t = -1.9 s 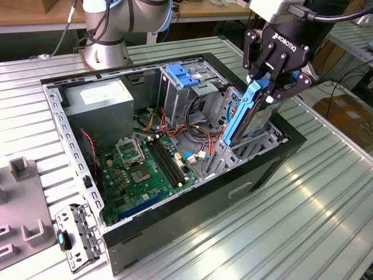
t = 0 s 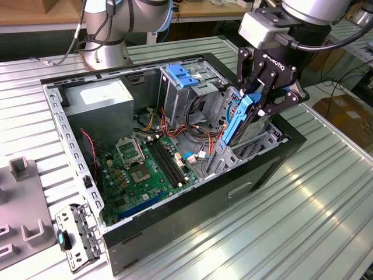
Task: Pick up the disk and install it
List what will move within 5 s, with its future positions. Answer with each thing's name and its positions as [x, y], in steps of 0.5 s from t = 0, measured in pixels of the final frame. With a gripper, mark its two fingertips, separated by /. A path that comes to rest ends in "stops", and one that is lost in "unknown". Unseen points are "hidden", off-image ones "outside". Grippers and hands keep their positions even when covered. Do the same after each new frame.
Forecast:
hard disk in blue caddy: [252, 118] [252, 118] [243, 135] [236, 148] stops
gripper: [244, 108]/[253, 119] [243, 109]/[253, 119] [243, 109]/[253, 120] [242, 109]/[253, 122] [243, 117]/[247, 122] [243, 122]/[244, 123] [243, 123]/[243, 123] [243, 123]/[243, 123] [243, 123]/[243, 123] [243, 123]/[244, 123] [246, 122]/[246, 122]

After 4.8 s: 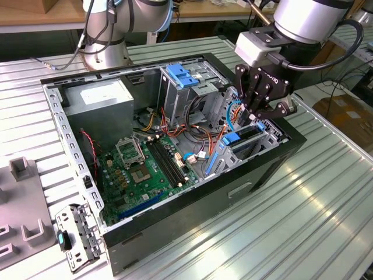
gripper: [245, 122]/[245, 122] [252, 119]/[252, 120] [258, 117]/[258, 117] [262, 114]/[262, 114] [264, 113]/[264, 113] [265, 112]/[265, 112] [266, 110]/[266, 110] [267, 107]/[267, 107] stops

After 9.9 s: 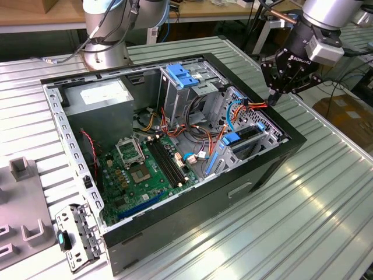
gripper: [271, 101]/[272, 102] [269, 100]/[273, 101] [267, 100]/[273, 101] [264, 101]/[274, 103] stops

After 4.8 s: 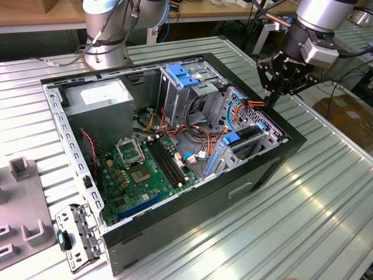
gripper: [268, 102]/[270, 103] [264, 104]/[267, 104] [264, 104]/[266, 105] [264, 104]/[266, 105] [264, 104]/[266, 105] [264, 104]/[266, 105] [264, 104]/[266, 105] [264, 104]/[266, 106] [263, 105]/[265, 106] [259, 106]/[262, 107] [259, 106]/[261, 108]

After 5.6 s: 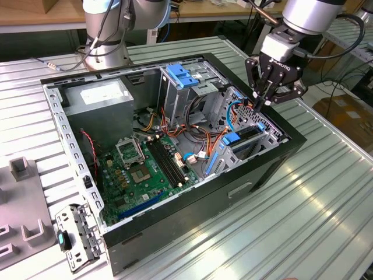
multicoloured power cable with black connector: [245, 106] [244, 106] [244, 106] [244, 107] [244, 107] [243, 107] [242, 108] [241, 110] stops
gripper: [257, 107]/[259, 109] [256, 107]/[259, 109] [256, 108]/[258, 110] [255, 108]/[258, 110] [255, 108]/[257, 110] [255, 109]/[257, 111] [252, 111]/[255, 112] [253, 113]/[255, 115] [252, 114]/[255, 116] [252, 116]/[254, 118] [251, 118]/[253, 120]

